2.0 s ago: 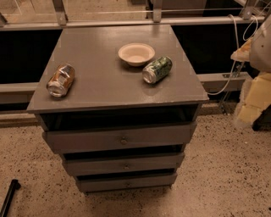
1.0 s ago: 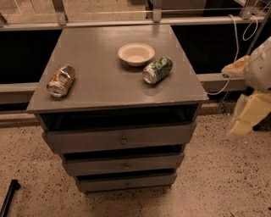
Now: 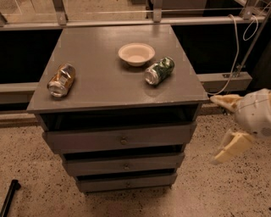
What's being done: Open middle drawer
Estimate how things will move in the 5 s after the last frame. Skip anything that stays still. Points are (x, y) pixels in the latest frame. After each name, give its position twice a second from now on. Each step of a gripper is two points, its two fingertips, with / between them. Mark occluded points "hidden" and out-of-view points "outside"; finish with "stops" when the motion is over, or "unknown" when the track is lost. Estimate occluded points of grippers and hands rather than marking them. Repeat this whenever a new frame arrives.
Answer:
robot gripper: (210, 99)/(211, 162) (181, 118)/(177, 176) (166, 130)/(163, 186) (164, 132)/(162, 188) (160, 139)/(163, 192) (161, 149)/(170, 196) (161, 150)/(168, 194) (157, 148)/(164, 189) (153, 147)/(160, 185) (153, 148)/(157, 180) (151, 151)/(152, 172)

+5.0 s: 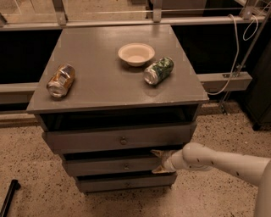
gray drawer with knob: (124, 159) (124, 162) (124, 167) (124, 172) (124, 175) (124, 175) (124, 175) (124, 175) (124, 175) (124, 178) (125, 181)
robot gripper: (151, 151)/(152, 172) (151, 157)/(153, 177) (151, 165)/(153, 187) (150, 174)/(153, 196) (149, 183)/(151, 205) (150, 174)/(153, 195) (155, 167)/(155, 175) (156, 168)/(156, 171) (155, 173)/(155, 176) (153, 178)/(154, 181) (153, 182)/(155, 185)

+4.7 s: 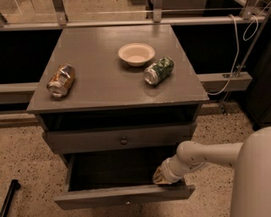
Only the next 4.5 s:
gray drawer with knob: (124, 179) (125, 182) (125, 183) (125, 183) (125, 183) (125, 184) (125, 186) stops
robot gripper: (153, 179)/(154, 182) (154, 184)/(155, 187) (153, 184)/(154, 186) (151, 178)/(152, 181) (148, 180)/(148, 182) (144, 185)/(145, 188) (143, 192)/(144, 195) (142, 191)/(144, 195) (145, 187)/(146, 190) (147, 183)/(149, 186)

